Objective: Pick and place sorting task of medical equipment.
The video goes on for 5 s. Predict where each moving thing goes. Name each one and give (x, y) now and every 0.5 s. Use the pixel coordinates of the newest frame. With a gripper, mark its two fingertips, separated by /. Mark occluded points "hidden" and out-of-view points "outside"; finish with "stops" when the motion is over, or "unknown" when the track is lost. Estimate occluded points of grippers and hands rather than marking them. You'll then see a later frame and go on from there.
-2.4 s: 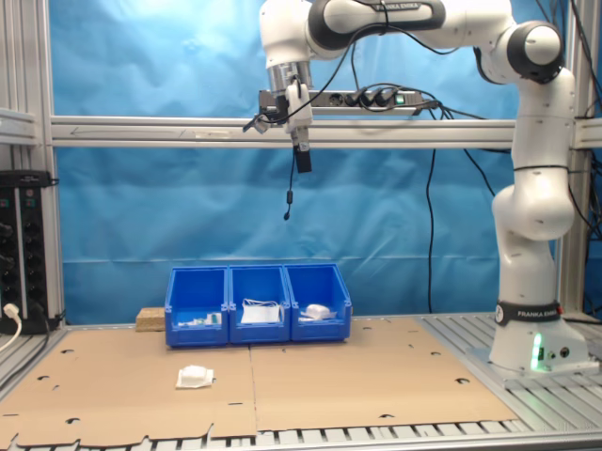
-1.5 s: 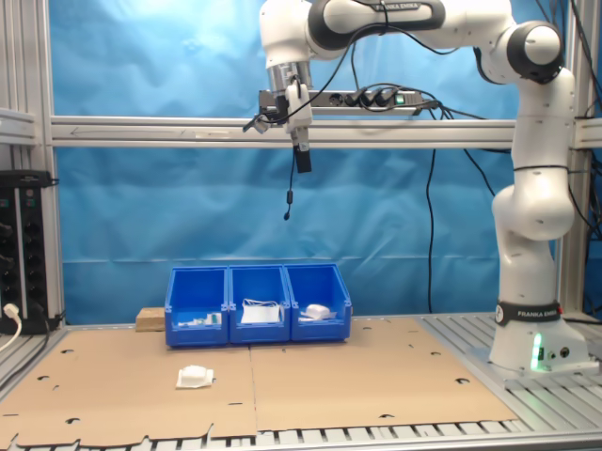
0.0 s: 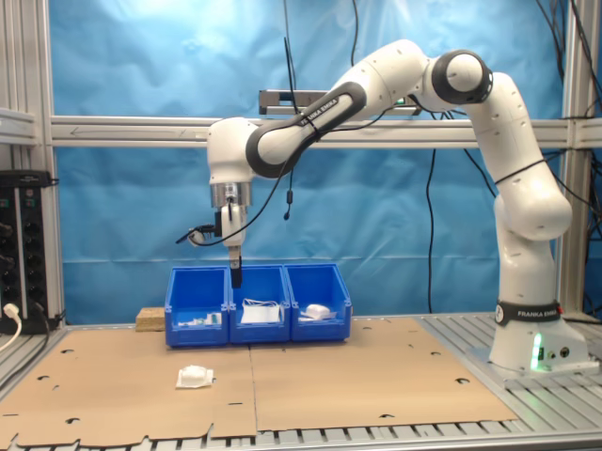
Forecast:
robot gripper: (236, 288)/(237, 282) (223, 318)/(224, 311) (208, 346)/(211, 338) (200, 357)/(205, 349) (191, 363)/(198, 355) (188, 370)/(196, 362) (189, 376)/(197, 367) (189, 379)/(198, 370) stops

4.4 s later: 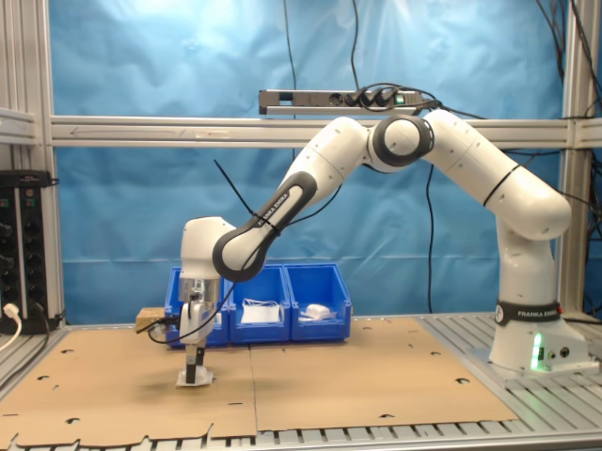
white packaged gauze roll: (195, 377) (194, 376) (195, 374) (208, 352) (237, 314) (268, 294) (299, 275) (317, 263) (318, 262) (317, 266) (315, 288)
robot gripper: (190, 382)/(198, 373) (191, 379)/(196, 374) (194, 375)/(196, 372) (209, 352)/(211, 349) (238, 314)/(241, 312) (268, 294)/(271, 292) (297, 274)/(302, 272) (314, 262)/(320, 260) (315, 261)/(320, 259) (314, 261)/(321, 259) (309, 262)/(322, 259)

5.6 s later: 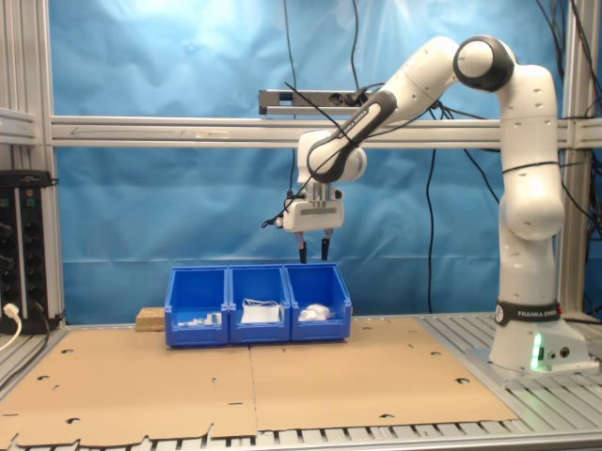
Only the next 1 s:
robot gripper: (304, 263)/(324, 260) (293, 261)/(313, 257) (276, 264)/(290, 260)

